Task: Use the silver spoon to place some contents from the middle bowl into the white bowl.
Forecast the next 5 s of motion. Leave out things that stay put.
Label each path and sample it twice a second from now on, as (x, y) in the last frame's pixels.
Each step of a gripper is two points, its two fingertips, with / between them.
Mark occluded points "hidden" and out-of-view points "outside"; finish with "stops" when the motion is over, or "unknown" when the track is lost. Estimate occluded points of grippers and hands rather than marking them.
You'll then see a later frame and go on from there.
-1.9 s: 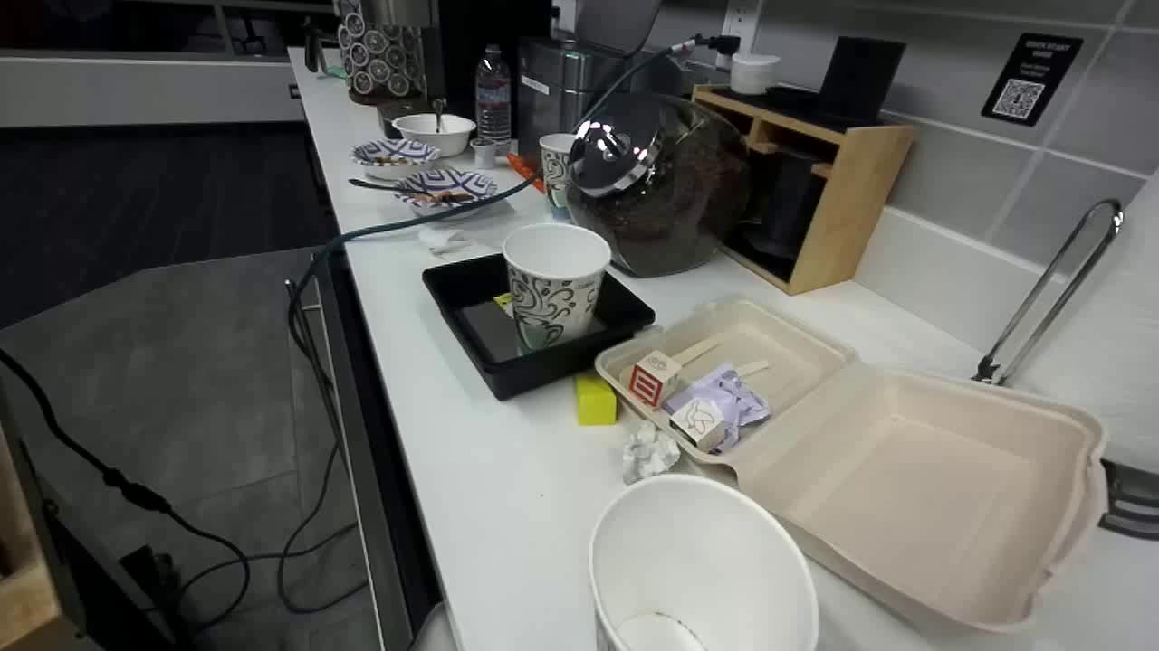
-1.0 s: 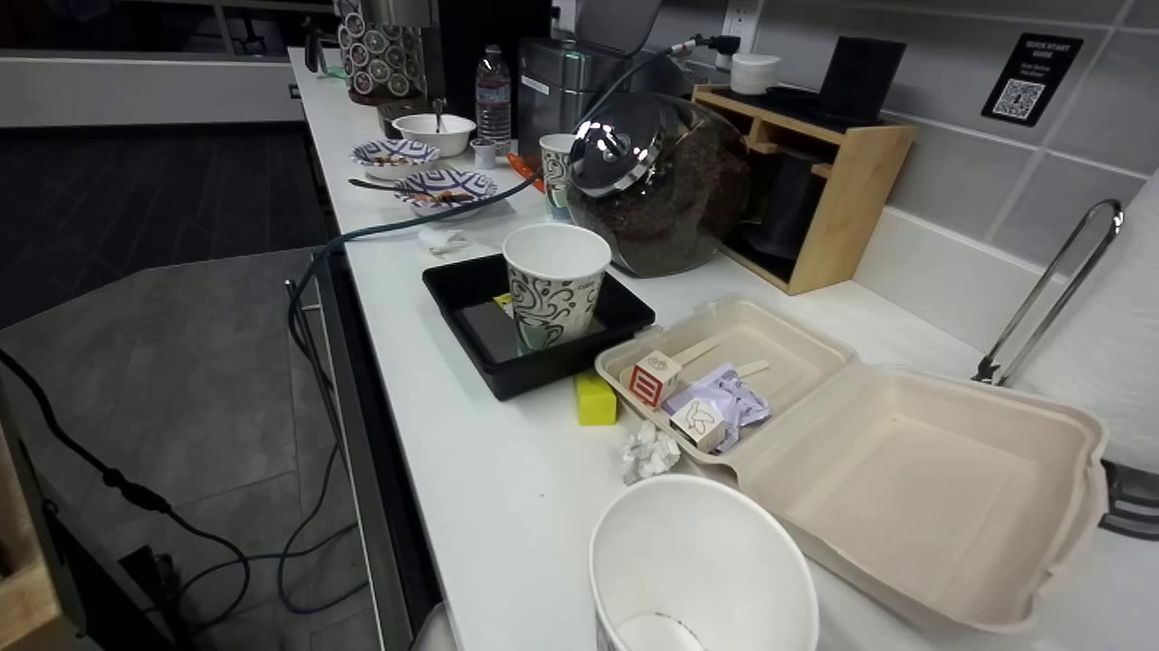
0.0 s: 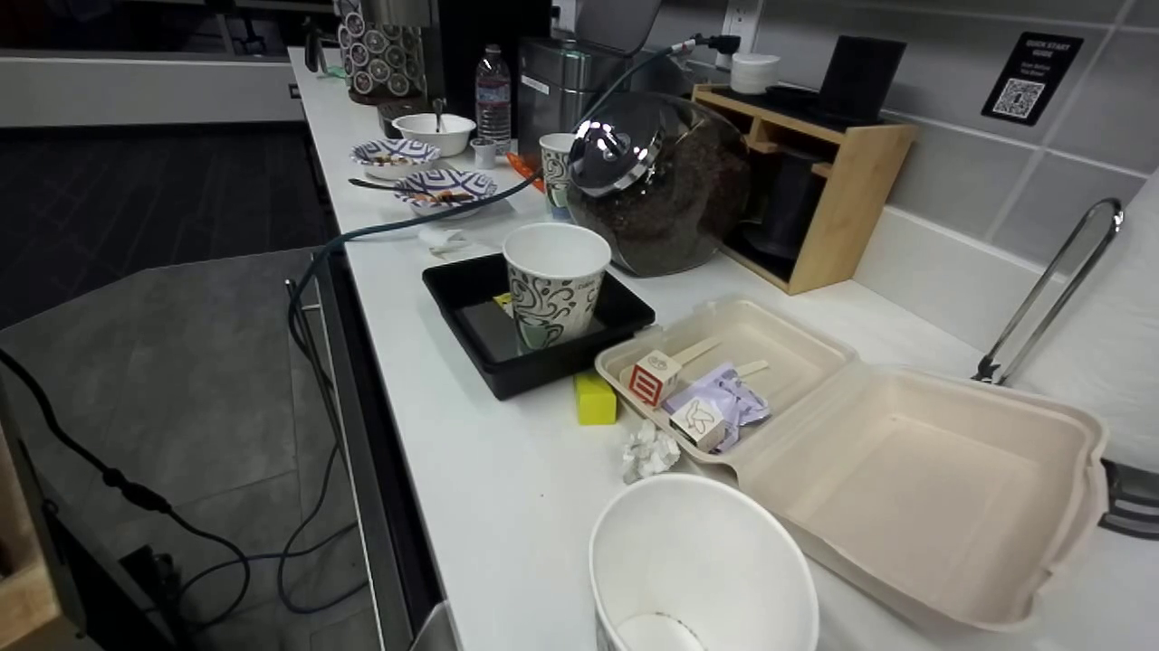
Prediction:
gripper: (224, 7)/outside (239, 88)/(222, 19) (245, 98)/(230, 31) (285, 121)/(290, 46) (347, 152)/(359, 83) (365, 192)/(368, 126) (361, 201)/(363, 142) (372, 187)/(372, 143) (380, 172)/(380, 165) (375, 185)/(376, 164) (342, 189)/(344, 134)

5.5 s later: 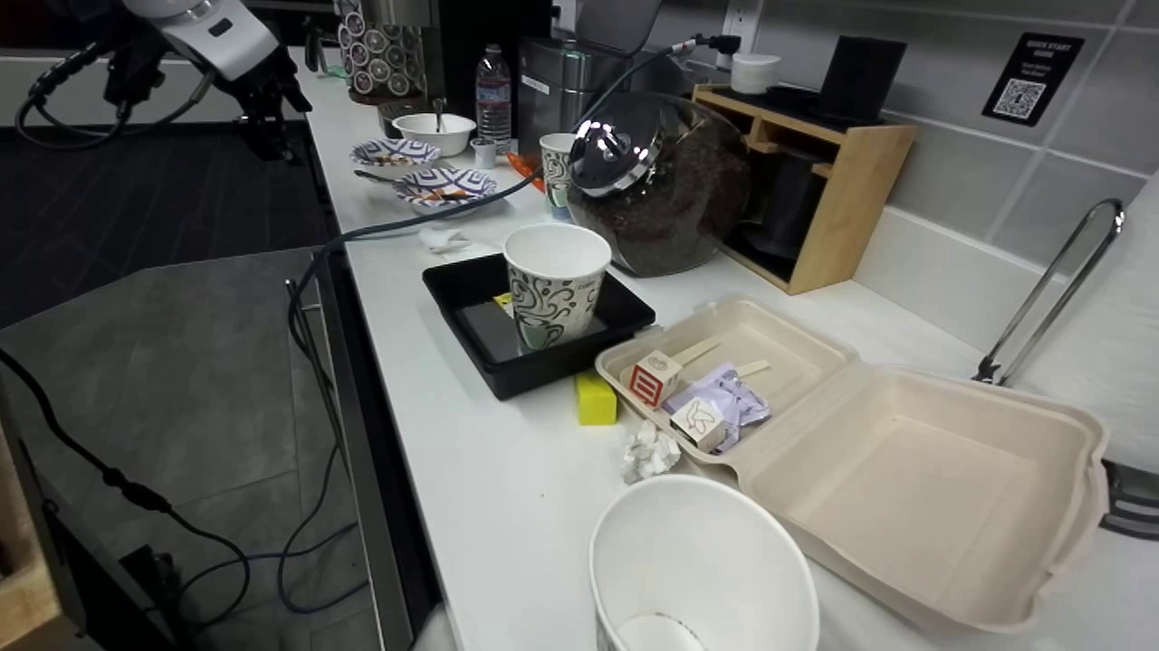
silver spoon: (404, 184) (404, 184) (404, 184) (404, 184) (404, 184) (404, 184) (403, 183) (400, 179) (398, 175) (381, 165) (354, 152)
gripper: (300, 162)/(304, 111) (303, 156)/(308, 100) (345, 180)/(365, 123) (340, 185)/(372, 131) (326, 180)/(355, 123) (364, 177)/(392, 122) (371, 193)/(399, 141) (375, 191)/(396, 151) (388, 178)/(394, 167) (395, 162)/(396, 160) (352, 140)/(353, 138)

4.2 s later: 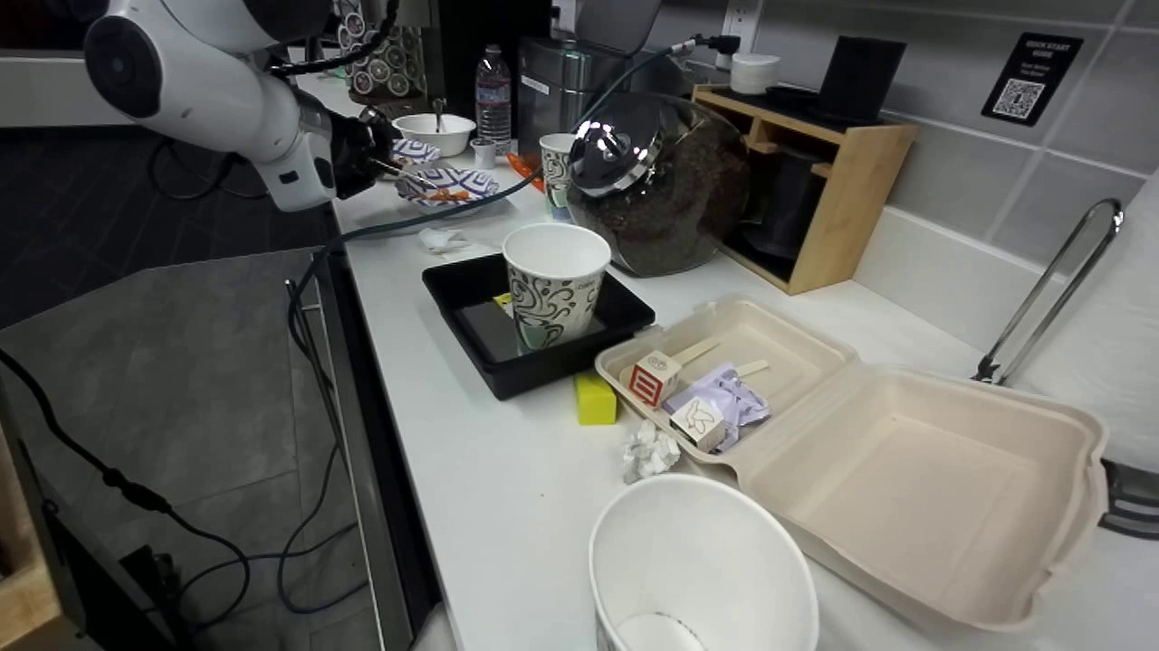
silver spoon: (397, 174) (370, 160) (344, 146) (296, 117) (279, 94) (303, 86) (327, 79) (343, 87) (354, 104) (358, 120) (353, 134)
gripper: (393, 169)/(395, 166) (387, 156)/(388, 153) (320, 137)/(320, 134) (254, 122)/(254, 120) (230, 78)/(229, 75) (213, 25)/(212, 22) outside (282, 40)/(282, 37) (315, 94)/(315, 91) (349, 119)/(349, 117) (340, 139)/(340, 137)

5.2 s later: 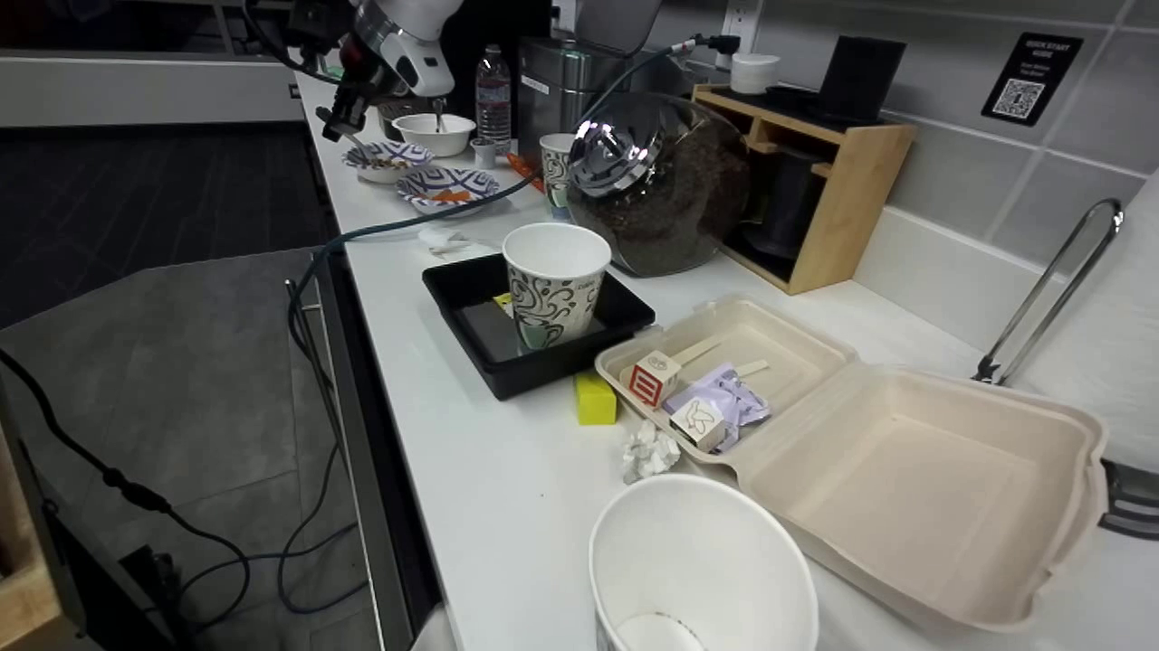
silver spoon: (351, 139) (353, 136) (359, 137) (363, 143) (364, 146) (364, 147) (364, 148) (364, 147) (363, 144) (360, 119) (359, 90)
gripper: (331, 136)/(331, 135) (326, 125)/(326, 123) (334, 128)/(335, 126) (341, 127)/(341, 125) (337, 128)/(337, 126) (337, 131)/(338, 129) (336, 135)/(336, 133) (337, 127)/(337, 125) (332, 117)/(331, 114) (330, 94)/(329, 92) (326, 64)/(326, 62)

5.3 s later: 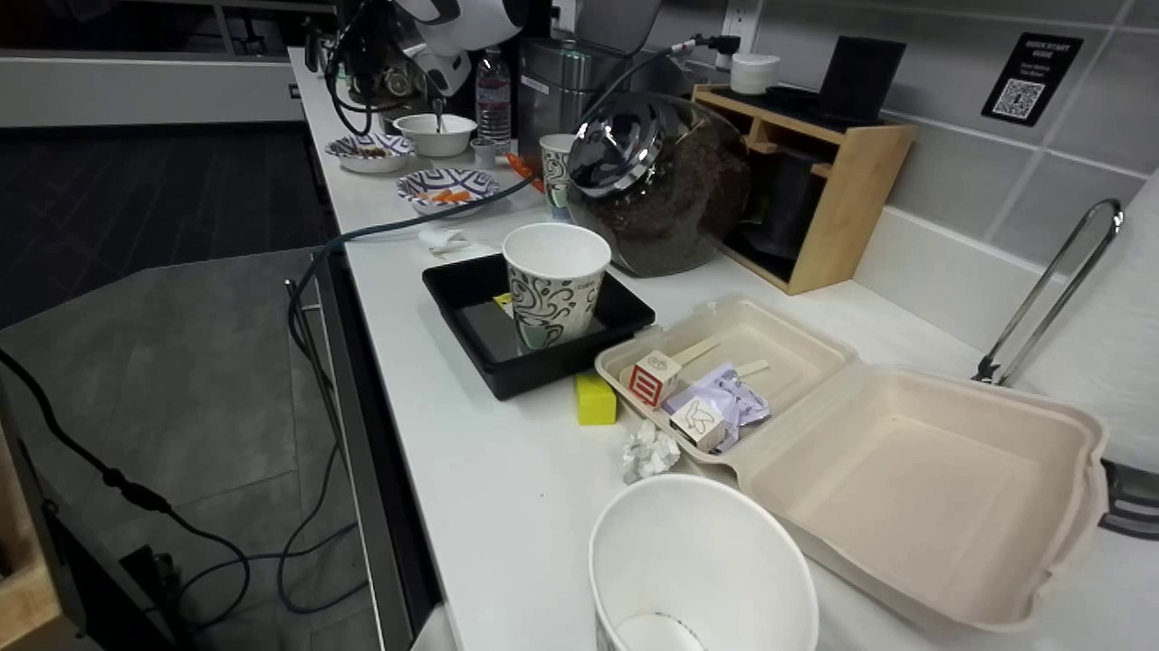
silver spoon: (360, 81) (371, 78) (386, 90) (382, 90) (376, 87) (380, 94) (388, 103) (390, 118) (398, 137) (419, 153) (421, 172)
gripper: (332, 55)/(332, 53) (350, 50)/(350, 47) (372, 81)/(372, 79) (405, 92)/(404, 91) (364, 90)/(363, 89) (317, 70)/(316, 68) (342, 82)/(342, 80) (350, 103)/(351, 101) (356, 127)/(356, 125) (386, 142)/(386, 139) (403, 164)/(403, 162)

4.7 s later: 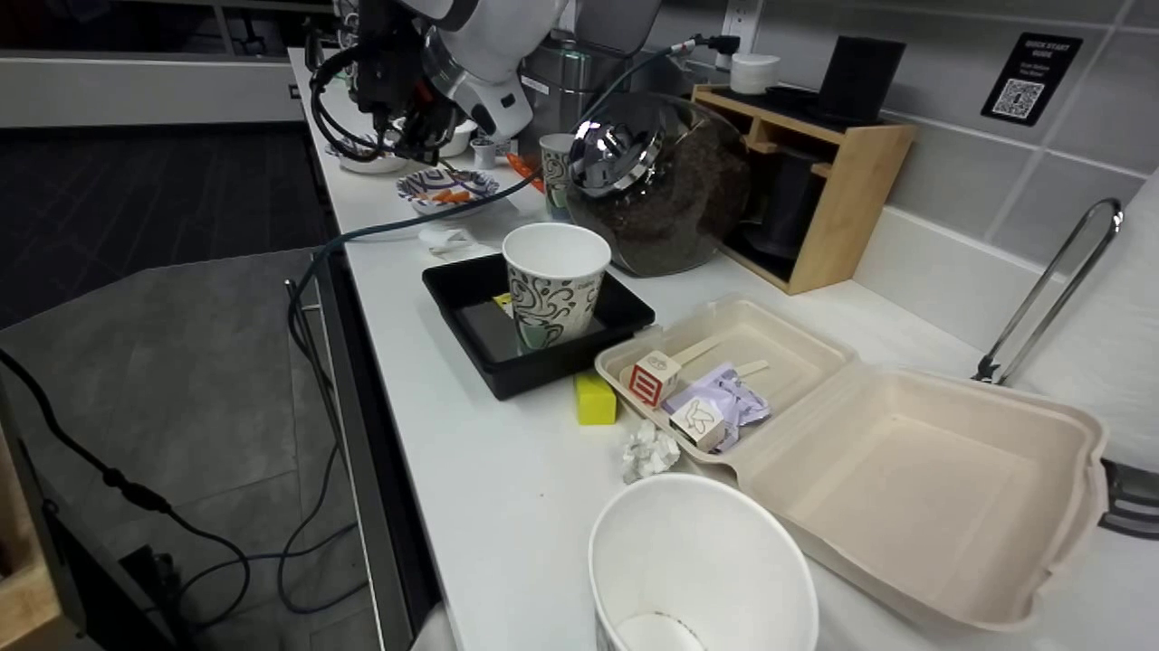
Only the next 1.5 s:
silver spoon: (429, 159) (414, 183) (396, 182) (384, 181)
gripper: (401, 153)/(401, 151) (401, 176)/(400, 164) (390, 173)/(387, 129) (363, 113)/(352, 58)

